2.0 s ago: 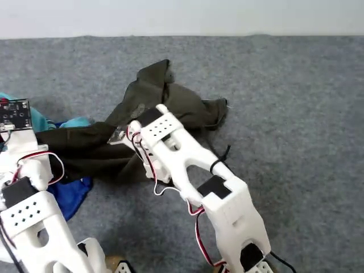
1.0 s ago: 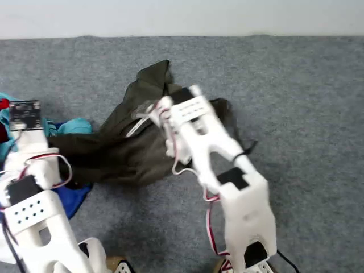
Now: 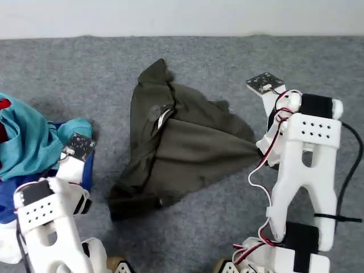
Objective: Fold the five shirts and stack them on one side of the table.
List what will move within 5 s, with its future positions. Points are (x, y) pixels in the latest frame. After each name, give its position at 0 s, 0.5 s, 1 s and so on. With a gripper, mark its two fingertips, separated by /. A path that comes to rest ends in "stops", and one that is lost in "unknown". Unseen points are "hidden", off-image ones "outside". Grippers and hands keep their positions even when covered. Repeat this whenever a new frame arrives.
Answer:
dark olive T-shirt: (177, 146) (177, 147) (177, 149) (177, 150) (178, 149) (181, 142) (187, 134) (183, 127) (165, 111) (167, 120) (168, 156)
left gripper: (91, 188)/(77, 181) (100, 198)/(87, 189) (108, 209)/(96, 197) (117, 219)/(106, 205) (116, 208)/(110, 200) (111, 180)/(107, 177) (83, 123)/(80, 121) (37, 76)/(34, 76) (0, 54)/(0, 57) outside outside
right gripper: (262, 151)/(264, 148) (261, 156)/(264, 153) (261, 161)/(263, 158) (260, 167)/(263, 163) (259, 163)/(262, 160) (266, 150)/(268, 147) (282, 121)/(285, 118) (306, 89)/(311, 87) (344, 57)/(353, 54) (354, 71)/(361, 70) (343, 129)/(350, 129)

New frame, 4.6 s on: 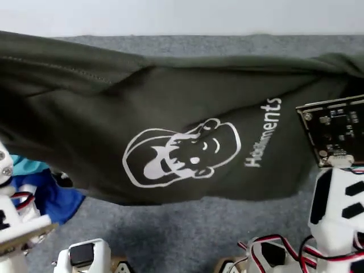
dark olive T-shirt: (168, 122) (168, 165) (168, 154) (173, 145) (173, 140) (173, 152) (171, 164) (174, 170) stops
left gripper: outside outside (3, 67)/(0, 68) (68, 50)/(65, 49) (88, 57)/(85, 55) (100, 93)/(97, 90) (106, 148)/(103, 145) (113, 206)/(110, 203) (111, 214)/(108, 211) (111, 218)/(108, 215) (116, 224)/(106, 214)
right gripper: (355, 74)/(362, 73) (340, 143)/(347, 143) (293, 107)/(296, 104) (272, 84)/(275, 81) (261, 76)/(264, 73) (255, 103)/(258, 100) (259, 147)/(261, 144) (267, 164)/(269, 162) (276, 168)/(278, 165) (277, 169)/(280, 166) (273, 170)/(284, 161)

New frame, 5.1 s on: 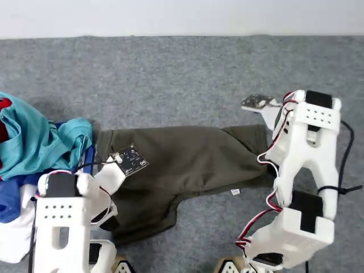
dark olive T-shirt: (175, 171) (175, 171) (175, 171) (175, 171) (175, 171) (176, 170) (181, 167) stops
left gripper: (118, 225)/(105, 213) (117, 193)/(104, 183) (116, 160)/(103, 152) (115, 154)/(104, 147) (115, 154)/(107, 149) (114, 154)/(109, 150) (108, 150)/(101, 147) (67, 140)/(55, 140) (11, 155)/(2, 160) stops
right gripper: (272, 171)/(285, 159) (261, 157)/(275, 147) (250, 143)/(264, 134) (248, 136)/(259, 129) (248, 130)/(255, 126) (252, 123)/(256, 121) (262, 112)/(268, 109) (231, 124)/(242, 118) (185, 170)/(195, 161) (143, 226)/(149, 214) (145, 235)/(151, 222)

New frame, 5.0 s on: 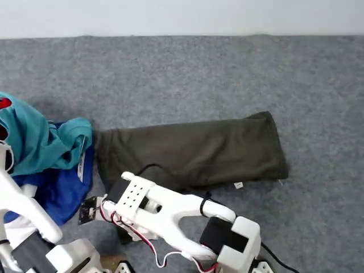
dark olive T-shirt: (181, 167) (181, 167) (183, 166) (190, 158) (190, 157) (191, 156) (191, 156) (191, 156) (191, 156) (191, 156) (197, 157)
right gripper: (145, 235)/(151, 222) (145, 231)/(150, 220) (147, 213)/(148, 209) (146, 174)/(149, 170) (145, 162)/(152, 155) (154, 151)/(163, 143) (197, 146)/(208, 139) (241, 141)/(254, 136) (257, 143)/(267, 139) (255, 144)/(260, 142) (268, 144)/(272, 143)

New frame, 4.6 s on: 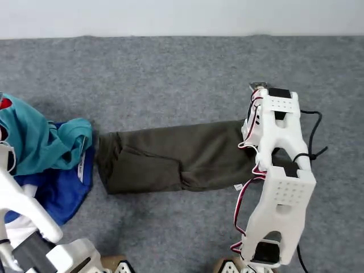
dark olive T-shirt: (191, 156) (198, 158) (245, 160) (222, 159) (201, 159) (196, 159) stops
right gripper: (255, 144)/(259, 142) (271, 144)/(275, 143) (324, 145)/(328, 143) (265, 135)/(268, 133) (193, 145)/(197, 142) (177, 152)/(181, 149) (209, 139)/(212, 136) (193, 144)/(197, 140) (179, 144)/(183, 140) (170, 154)/(175, 150) (176, 155)/(180, 152)

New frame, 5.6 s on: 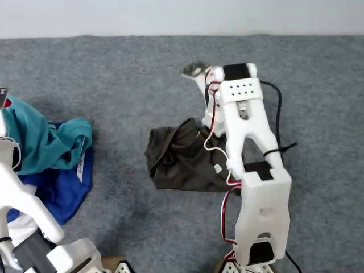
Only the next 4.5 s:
right gripper: (217, 134)/(221, 132) (161, 168)/(164, 165) (178, 147)/(186, 141) (165, 136)/(171, 126) (158, 133)/(163, 123) (164, 150)/(171, 141) (154, 172)/(160, 166) (155, 159)/(160, 152) (158, 145)/(164, 137) (160, 139)/(167, 130)

